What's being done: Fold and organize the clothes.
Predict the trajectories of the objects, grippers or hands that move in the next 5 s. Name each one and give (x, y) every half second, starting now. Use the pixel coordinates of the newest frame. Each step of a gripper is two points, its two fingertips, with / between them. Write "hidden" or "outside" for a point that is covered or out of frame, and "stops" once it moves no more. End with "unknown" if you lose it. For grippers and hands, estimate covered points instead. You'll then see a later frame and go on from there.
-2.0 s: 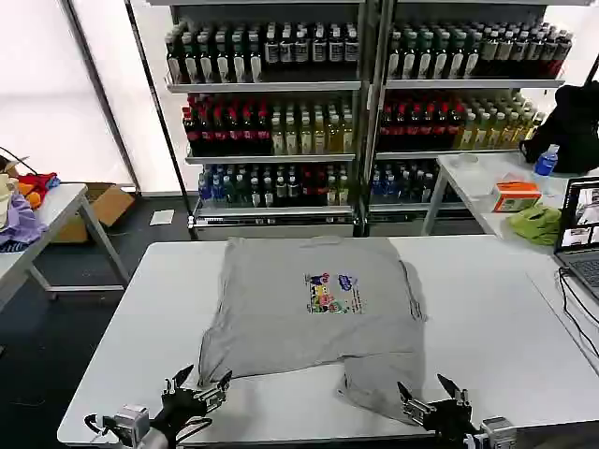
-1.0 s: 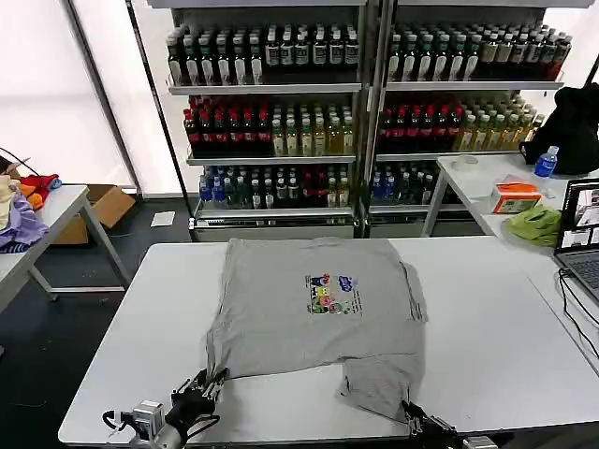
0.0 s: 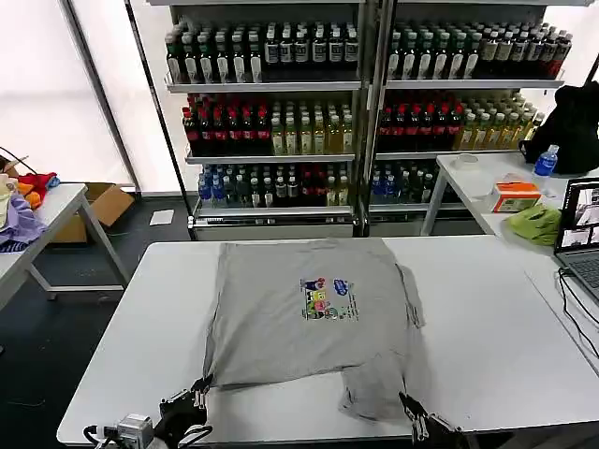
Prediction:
gray printed T-shirt: (314, 319) (309, 327) (308, 316) (307, 297) (307, 297) (307, 297) (307, 301) (307, 319) (305, 333) (301, 343) (298, 352)
robot's left gripper: (209, 376)/(209, 376) (197, 380)/(198, 380) (205, 329)/(205, 329) (194, 298)/(222, 300) (180, 303)/(210, 305) (212, 330)/(212, 330) (213, 339)/(213, 339) (208, 364)/(208, 364) (169, 406)/(204, 407) (154, 364)/(190, 369) (171, 314)/(201, 321)
robot's right gripper: (395, 408)/(395, 408) (393, 382)/(393, 382) (394, 316)/(394, 316) (363, 286)/(392, 283) (372, 308)/(401, 304) (394, 332)/(394, 332) (397, 337)/(397, 337) (401, 357)/(401, 357) (387, 389)/(422, 381) (393, 330)/(426, 324) (372, 275)/(400, 268)

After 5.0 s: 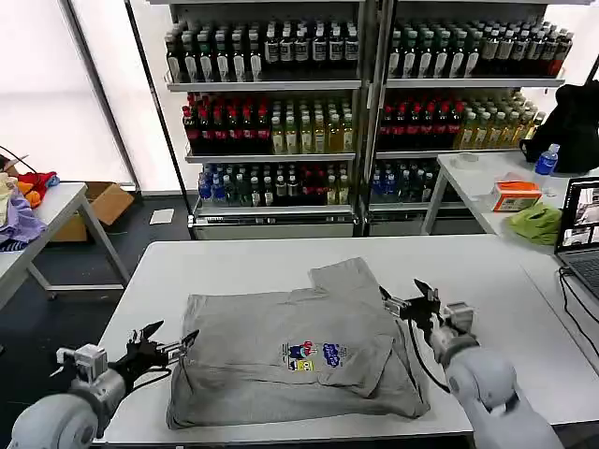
gray printed T-shirt: (298, 352) (298, 352) (298, 352) (298, 352) (297, 351) (295, 350) (293, 357) (294, 372) stops
robot's left gripper: (171, 314)/(201, 321) (180, 292)/(206, 297) (196, 299)/(197, 300) (203, 306)/(203, 307) (206, 299)/(207, 299) (192, 281)/(192, 281) (187, 301)/(187, 301) (168, 345)/(198, 354) (151, 341)/(184, 350) (174, 363)/(188, 361) (194, 374)/(194, 374)
robot's right gripper: (372, 275)/(400, 268) (357, 262)/(381, 256) (355, 271)/(355, 271) (350, 271)/(350, 271) (352, 258)/(352, 258) (354, 262)/(354, 262) (371, 300)/(371, 300) (369, 351)/(398, 347) (388, 330)/(419, 322) (395, 326)/(427, 317) (400, 327)/(433, 318)

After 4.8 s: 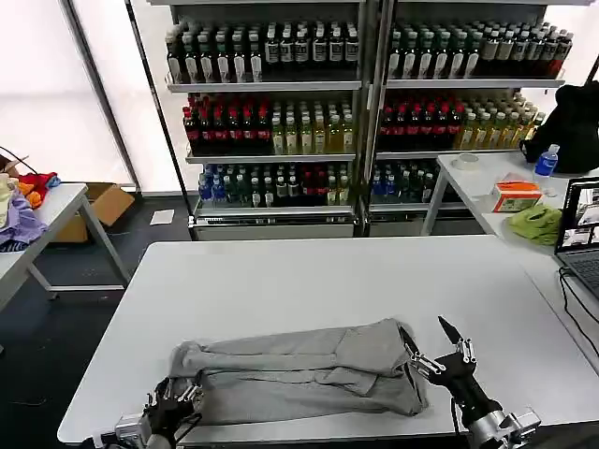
gray printed T-shirt: (296, 375) (299, 375) (265, 369) (249, 366) (233, 363) (236, 365) (240, 367) (240, 367) (241, 366) (205, 361) (146, 350)
robot's left gripper: (188, 372)/(188, 372) (192, 368)/(193, 368) (147, 347)/(147, 347) (89, 314)/(89, 314) (229, 319)/(229, 319) (271, 339)/(300, 349) (222, 310)/(254, 316) (190, 340)/(221, 343) (204, 353)/(204, 353) (185, 340)/(185, 340) (71, 314)/(71, 314)
robot's right gripper: (400, 327)/(433, 317) (400, 327)/(433, 318) (399, 324)/(431, 314) (398, 327)/(430, 317) (403, 334)/(434, 325) (407, 337)/(439, 329) (403, 334)/(435, 325) (404, 333)/(436, 324) (406, 331)/(437, 322) (411, 328)/(443, 319) (409, 327)/(441, 319)

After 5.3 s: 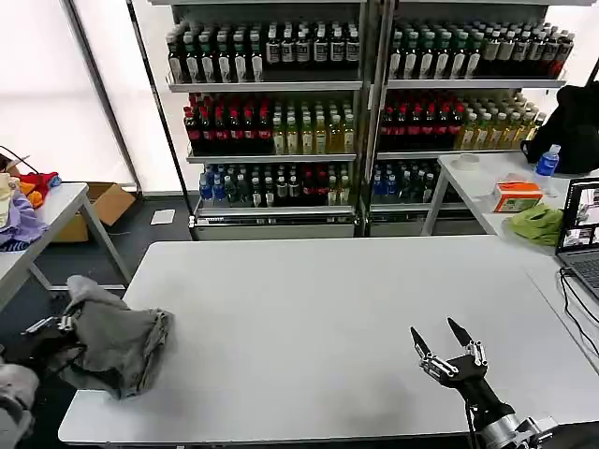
gray printed T-shirt: (113, 341) (197, 341) (223, 350) (223, 350) (223, 350) (234, 352) (315, 346) (325, 345) stops
robot's left gripper: (91, 298)/(91, 298) (236, 319)/(266, 319) (260, 306)/(290, 303) (195, 277)/(227, 272) (170, 275)/(203, 269) (163, 274)/(196, 267) (171, 272)/(203, 265) (172, 269)/(205, 263) (165, 272)/(198, 265) (166, 272)/(198, 265) (171, 279)/(203, 273)
robot's right gripper: (409, 327)/(441, 319) (402, 333)/(434, 324) (341, 336)/(371, 330) (278, 345)/(278, 345) (260, 346)/(260, 346) (282, 346)/(282, 346) (344, 344)/(371, 339) (357, 323)/(387, 316) (313, 311)/(342, 300) (318, 316)/(345, 303) (346, 271)/(379, 262)

